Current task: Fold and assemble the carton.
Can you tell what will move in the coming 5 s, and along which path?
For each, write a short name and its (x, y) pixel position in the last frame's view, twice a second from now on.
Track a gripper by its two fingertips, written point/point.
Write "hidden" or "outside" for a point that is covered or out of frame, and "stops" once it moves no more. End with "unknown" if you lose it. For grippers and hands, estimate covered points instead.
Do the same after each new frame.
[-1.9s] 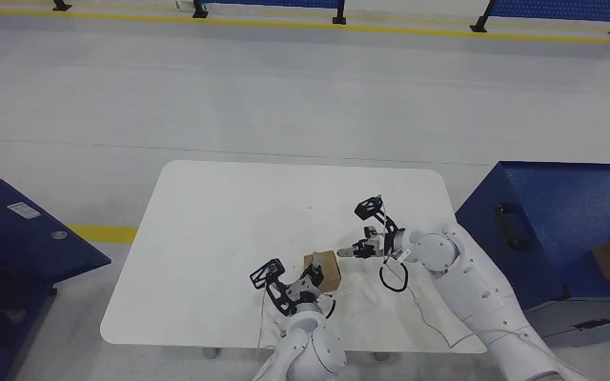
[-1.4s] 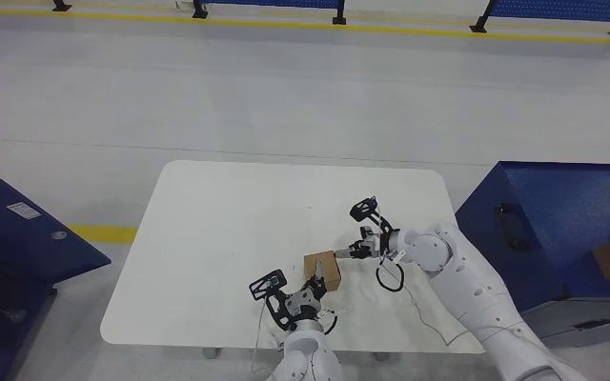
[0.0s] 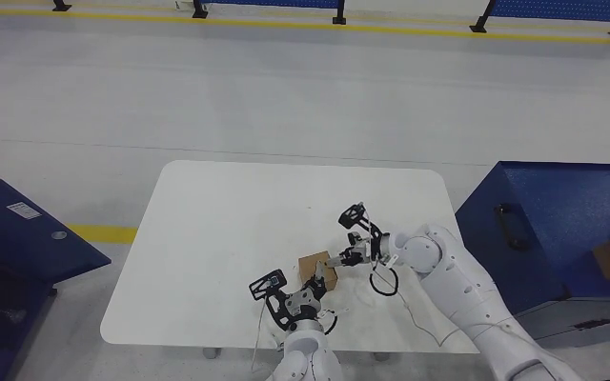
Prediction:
brown cardboard carton: (317, 272) (317, 273) (316, 273) (316, 273) (316, 273) (316, 273) (316, 273) (318, 271) (325, 267) (331, 263) (335, 257)
robot's left gripper: (276, 286)/(323, 259) (276, 286)/(323, 259) (279, 296)/(333, 278) (293, 304)/(348, 290) (284, 302)/(339, 288) (296, 295)/(348, 284) (296, 277)/(348, 270) (291, 279)/(341, 269) (299, 274)/(333, 268) (332, 275)/(358, 259) (324, 270)/(342, 251)
robot's right gripper: (325, 264)/(350, 240) (325, 258)/(348, 235) (328, 254)/(352, 234) (327, 254)/(350, 236) (341, 246)/(365, 232) (346, 262)/(375, 244) (342, 268)/(369, 247) (346, 265)/(374, 246) (347, 262)/(375, 245) (369, 231)/(394, 226) (368, 236)/(394, 231)

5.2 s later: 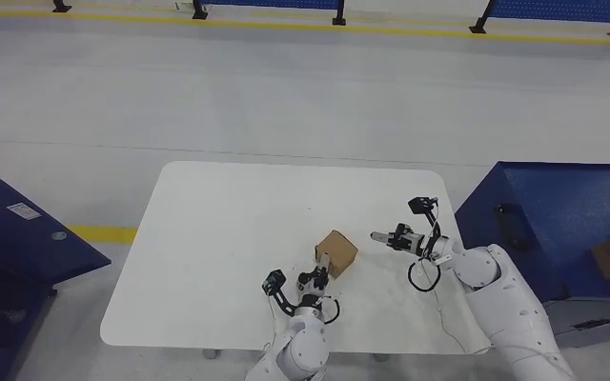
robot's left gripper: (305, 279)/(326, 252) (278, 263)/(317, 247) (305, 249)/(306, 249) (354, 219)/(354, 219) (384, 207)/(385, 207) (409, 219)/(410, 219) (401, 218)/(401, 218) (372, 219)/(372, 219) (349, 233)/(349, 233) (348, 228)/(349, 228) (351, 224)/(352, 224)
robot's right gripper: (371, 233)/(396, 230) (372, 231)/(397, 228) (372, 231)/(397, 228) (386, 221)/(411, 225) stops

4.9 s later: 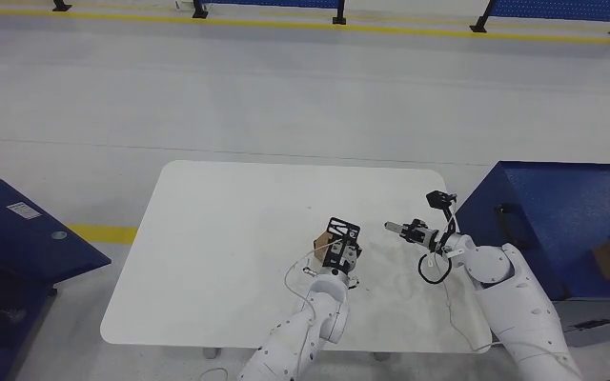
robot's left gripper: (350, 224)/(351, 225) (348, 224)/(349, 224) (356, 221)/(357, 222) (356, 221)/(356, 221) (357, 221)/(357, 221) (356, 220)/(357, 221) (354, 221)/(355, 221) (349, 220)/(349, 220) (345, 217)/(345, 217) (331, 203)/(333, 203) (305, 203)/(358, 214)

